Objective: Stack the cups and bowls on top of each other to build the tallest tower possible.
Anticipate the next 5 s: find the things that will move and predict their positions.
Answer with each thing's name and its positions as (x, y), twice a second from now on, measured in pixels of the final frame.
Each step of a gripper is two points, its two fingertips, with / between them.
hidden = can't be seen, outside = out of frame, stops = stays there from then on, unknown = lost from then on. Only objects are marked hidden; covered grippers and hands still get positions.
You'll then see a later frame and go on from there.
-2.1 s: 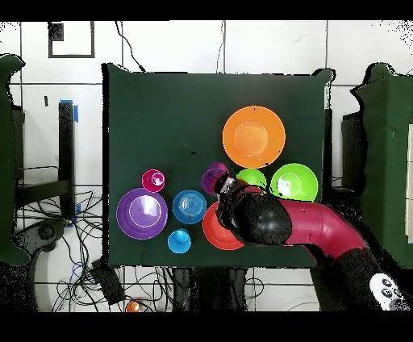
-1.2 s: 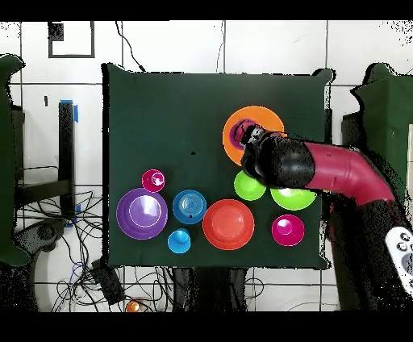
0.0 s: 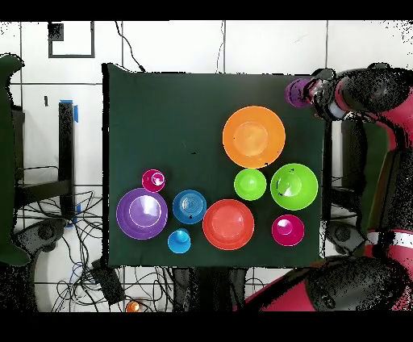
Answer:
translucent purple cup: (299, 93) (292, 99) (293, 95) (290, 86) (272, 79) (259, 83) (255, 95) (254, 107) (252, 114) (246, 120) (243, 126)
gripper: (304, 101)/(304, 101) (297, 108)/(297, 108) (300, 104)/(300, 104) (300, 91)/(300, 91) (280, 83)/(280, 83) (267, 89)/(267, 89) (265, 105)/(265, 105) (263, 113)/(263, 113) (259, 118)/(259, 118) (254, 126)/(254, 126) (252, 132)/(252, 132)

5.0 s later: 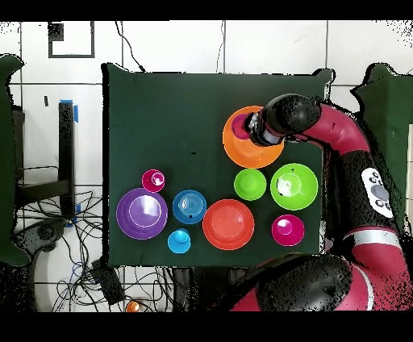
translucent purple cup: (243, 126) (250, 131) (257, 134) (263, 134) (263, 131) (262, 129) (259, 128) (253, 127) (251, 128) (253, 133) (254, 137)
gripper: (252, 132)/(252, 132) (258, 135)/(258, 135) (267, 141)/(267, 141) (270, 139)/(270, 139) (268, 135)/(268, 135) (267, 134)/(267, 134) (265, 133)/(265, 133) (259, 130)/(259, 130) (258, 132)/(258, 132) (261, 139)/(261, 139) (260, 142)/(260, 142)

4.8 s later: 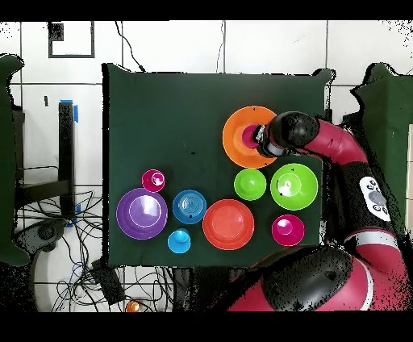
gripper: (261, 142)/(261, 142) (258, 141)/(262, 144) (256, 135)/(266, 140) (256, 135)/(267, 141) (262, 136)/(274, 143) (268, 131)/(280, 138) (243, 123)/(255, 131) (195, 133)/(207, 140) (176, 160)/(187, 167) (203, 185)/(214, 192) (232, 204)/(241, 211)

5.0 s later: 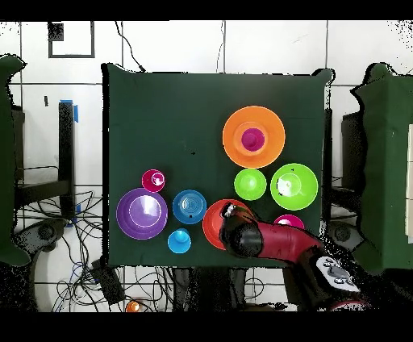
gripper: (232, 204)/(242, 211) (230, 212)/(239, 219) (226, 210)/(236, 216) (240, 198)/(250, 205) (250, 192)/(260, 199) (242, 188)/(252, 193) (238, 188)/(248, 194) (238, 185)/(248, 191) (250, 177)/(261, 183) (251, 168)/(262, 174) (243, 164)/(254, 170)

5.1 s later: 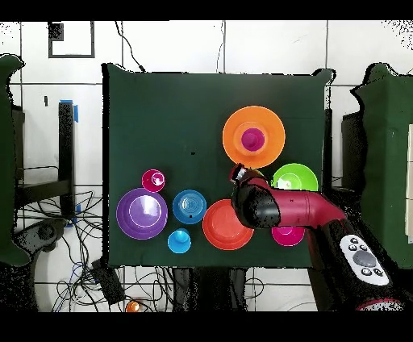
green cup: hidden (250, 184) (250, 184) (254, 185) (255, 184) (258, 186) (263, 190) (265, 192) (261, 188) (259, 186) hidden
green bowl: (294, 186) (294, 186) (294, 186) (294, 186) (294, 186) (297, 188) (302, 190) stops
gripper: (242, 164)/(253, 170) (234, 166)/(245, 171) (225, 171)/(236, 176) (226, 177)/(237, 181) (236, 179)/(247, 184) (241, 178)/(251, 182) (249, 182)/(249, 182) (251, 183)/(251, 183) (255, 180)/(255, 180) (266, 177)/(266, 177) (269, 173)/(269, 173)

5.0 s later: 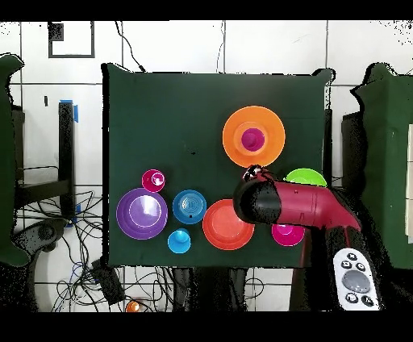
gripper: (269, 173)/(269, 173) (263, 165)/(275, 172) (265, 164)/(276, 172) (255, 165)/(265, 173) (237, 167)/(248, 174) (225, 171)/(236, 177) (235, 177)/(246, 183) (248, 177)/(259, 183) (249, 167)/(259, 174) (249, 163)/(258, 169) (243, 163)/(253, 169)

